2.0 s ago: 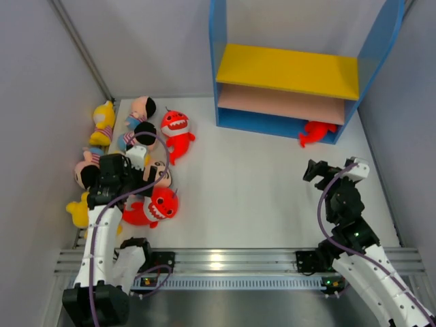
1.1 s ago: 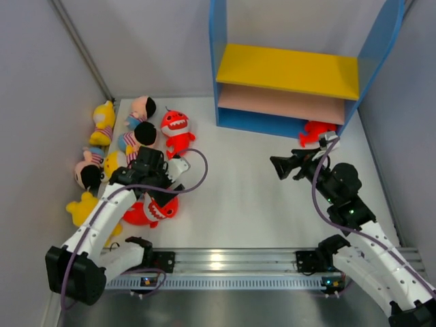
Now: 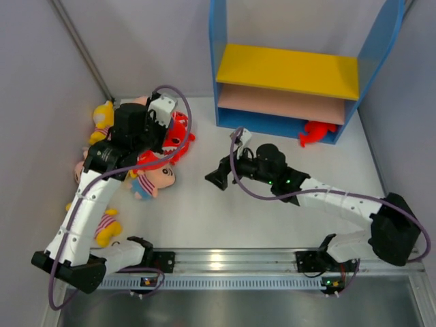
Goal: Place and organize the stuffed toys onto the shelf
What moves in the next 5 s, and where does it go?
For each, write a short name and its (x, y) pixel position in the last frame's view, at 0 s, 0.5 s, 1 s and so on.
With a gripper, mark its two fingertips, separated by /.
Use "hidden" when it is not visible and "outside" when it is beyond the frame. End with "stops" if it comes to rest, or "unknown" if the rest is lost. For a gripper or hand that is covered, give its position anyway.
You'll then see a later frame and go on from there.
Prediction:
red shark plush: (163, 144) (181, 143) (200, 147) (223, 150) (265, 149) (277, 136) (284, 132) (282, 131) (283, 130) (288, 127) (290, 124)
robot's left gripper: (165, 134)/(166, 135) (177, 127)/(178, 128) (174, 124)/(177, 124) (143, 126)/(170, 135) (141, 129)/(168, 138) (141, 129)/(168, 138) (144, 129)/(170, 138) (146, 129)/(172, 139) stops
robot's right gripper: (206, 175)/(220, 160) (180, 165)/(189, 152) (184, 152)/(185, 152) (231, 167)/(232, 167) (272, 158)/(272, 159) (281, 141)/(292, 145) (259, 153)/(274, 145) (266, 151)/(274, 138) (271, 144)/(271, 144) (284, 130)/(284, 130) (292, 133)/(292, 132)

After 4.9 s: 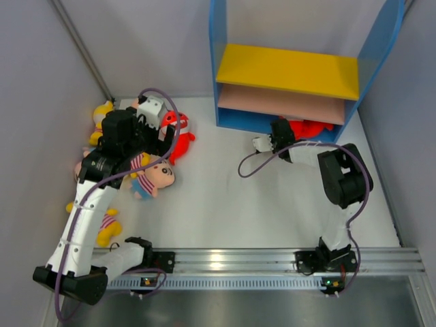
red shark plush: (177, 134) (177, 134) (177, 134) (177, 134) (177, 134) (177, 134) (173, 130) (178, 133) (187, 145) (203, 157) (227, 156)
robot's left gripper: (149, 129)/(174, 140) (149, 129)/(174, 140) (148, 129)/(173, 140) (149, 135)/(173, 145) (121, 154)/(145, 156) (123, 157)/(147, 159) (123, 155)/(147, 158) (123, 154)/(147, 157) (125, 157)/(149, 160) (127, 156)/(150, 159) (129, 153)/(151, 156)
robot's right gripper: (291, 134)/(291, 133) (280, 134)/(279, 133) (285, 124)/(285, 124) (284, 138)/(281, 125) (207, 128)/(222, 110) (181, 147)/(195, 151) (176, 143)/(182, 148) (183, 143)/(183, 143) (192, 158)/(192, 158) (213, 165)/(214, 165) (241, 163)/(241, 163)

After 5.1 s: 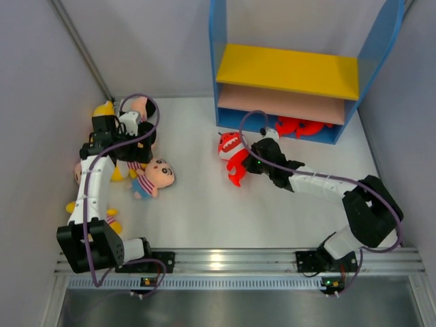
red shark plush: (234, 155) (245, 136) (250, 123) (249, 120) stops
boy doll in striped shirt: (154, 179) (154, 179) (154, 179) (154, 179) (154, 179) (155, 180) (158, 156) (160, 136) (166, 141) (173, 136) (215, 106)
robot's left gripper: (129, 153)/(152, 156) (132, 153)/(154, 157) (130, 148)/(152, 152) (131, 149)/(153, 153) (130, 149)/(151, 154) (147, 169)/(164, 181) (159, 170)/(160, 171) (159, 130)/(161, 131) (163, 138)/(164, 138) (158, 135)/(168, 138) (129, 116)/(156, 125)
robot's right gripper: (244, 162)/(245, 162) (254, 144)/(254, 144) (255, 124)/(256, 124) (254, 122)/(254, 122) (251, 122)/(262, 130) (251, 110)/(265, 115) (236, 129)/(251, 127) (184, 184)/(190, 162) (160, 168)/(153, 164) (159, 160)/(158, 160) (204, 125)/(203, 123)

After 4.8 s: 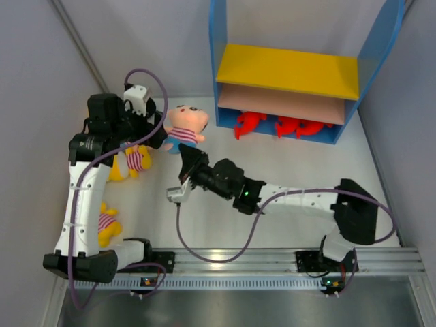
boy doll in striped shirt: (185, 128) (275, 60) (312, 64) (333, 65) (334, 65) (333, 66) (334, 66) (338, 65) (347, 64) stops
robot's left gripper: (141, 126)/(166, 134) (137, 119)/(162, 128) (145, 125)/(168, 132) (145, 124)/(168, 131) (146, 124)/(168, 131) (146, 124)/(169, 132) (146, 138)/(168, 145) (128, 150)/(151, 154) (118, 156)/(142, 160) (107, 158)/(131, 162) (80, 162)/(102, 164)
robot's right gripper: (180, 146)/(180, 145) (265, 72)/(265, 70) (304, 81)/(304, 79) (322, 88)/(324, 81) (335, 89)/(341, 76) (338, 89)/(348, 71) (295, 63)/(314, 38) (293, 53)/(307, 49) (306, 61)/(317, 60) (301, 65)/(317, 60) (289, 56)/(309, 46)

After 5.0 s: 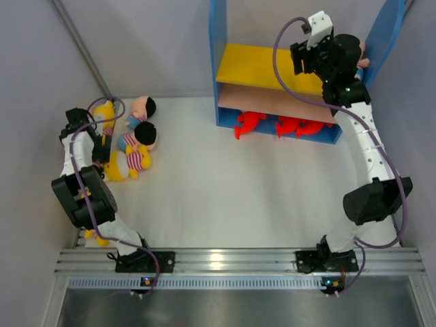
boy doll in striped shirt: (89, 169) (89, 169) (81, 149) (150, 144) (178, 143) (185, 137) (200, 120) (262, 81) (300, 59) (306, 57) (309, 57)
robot's left gripper: (81, 162)/(104, 164) (79, 173)/(89, 173) (76, 157)/(77, 157) (154, 143)/(155, 143) (170, 148)/(170, 148) (166, 146)/(172, 153) (141, 144)/(163, 155) (137, 145)/(160, 155) stops
robot's right gripper: (290, 55)/(310, 45) (275, 65)/(293, 52) (269, 66)/(288, 50) (220, 112)/(229, 85) (196, 137)/(197, 114) (192, 134)/(192, 133) (213, 112)/(213, 111) (294, 55)/(294, 54) (299, 81)/(299, 80) (311, 80)/(311, 79) (310, 87)/(322, 67)

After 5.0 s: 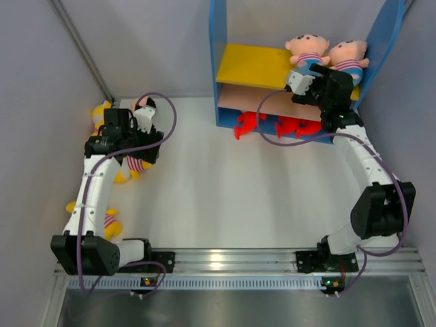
boy doll in striped shirt: hidden (139, 138) (139, 138) (141, 132) (163, 102) (174, 113) (180, 111) (237, 63) (273, 42) (278, 52) (275, 48)
robot's left gripper: (135, 146)/(158, 155) (126, 138)/(147, 145) (129, 136)/(148, 146) (143, 136)/(144, 136) (166, 110)/(167, 111) (175, 127)/(176, 127) (176, 127)/(176, 128) (134, 124)/(159, 125) (132, 126)/(158, 128) (134, 126)/(160, 129) (135, 126)/(161, 129)
robot's right gripper: (310, 87)/(322, 67) (305, 84)/(322, 59) (299, 85)/(316, 60) (290, 85)/(308, 58) (237, 120)/(251, 90) (195, 139)/(199, 114) (182, 128)/(183, 126) (237, 92)/(238, 91) (269, 65)/(270, 65) (275, 71)/(278, 71) (266, 68)/(275, 65)

